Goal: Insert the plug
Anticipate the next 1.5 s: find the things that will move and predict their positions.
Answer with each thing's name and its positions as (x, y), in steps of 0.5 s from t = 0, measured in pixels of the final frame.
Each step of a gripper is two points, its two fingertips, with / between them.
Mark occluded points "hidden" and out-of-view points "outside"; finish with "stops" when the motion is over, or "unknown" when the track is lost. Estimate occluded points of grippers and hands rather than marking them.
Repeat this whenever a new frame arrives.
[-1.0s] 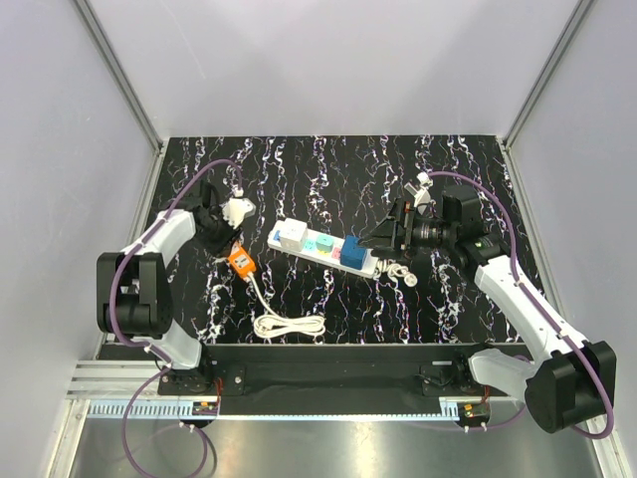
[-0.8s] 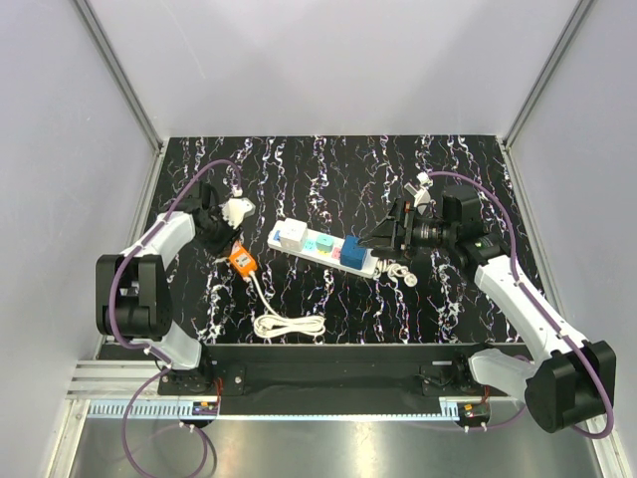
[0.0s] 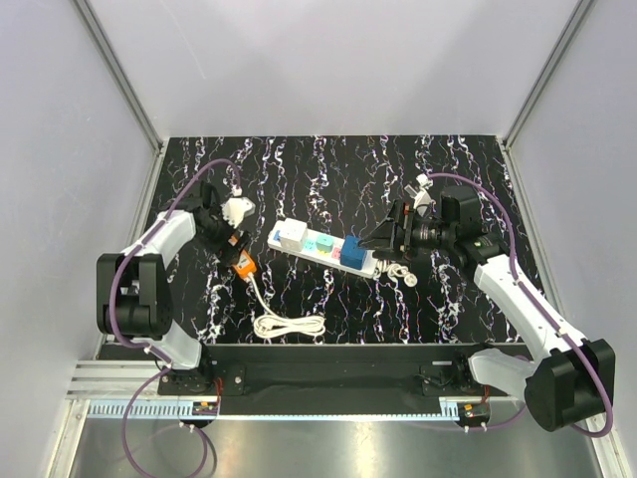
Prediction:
robot's left gripper: (218, 241)/(238, 261) (209, 203)/(233, 225) (271, 192)/(293, 208) (288, 197)/(305, 212)
robot's right gripper: (359, 245)/(373, 254) (360, 245)/(377, 255) (375, 205)/(399, 215) (395, 192)/(423, 201)

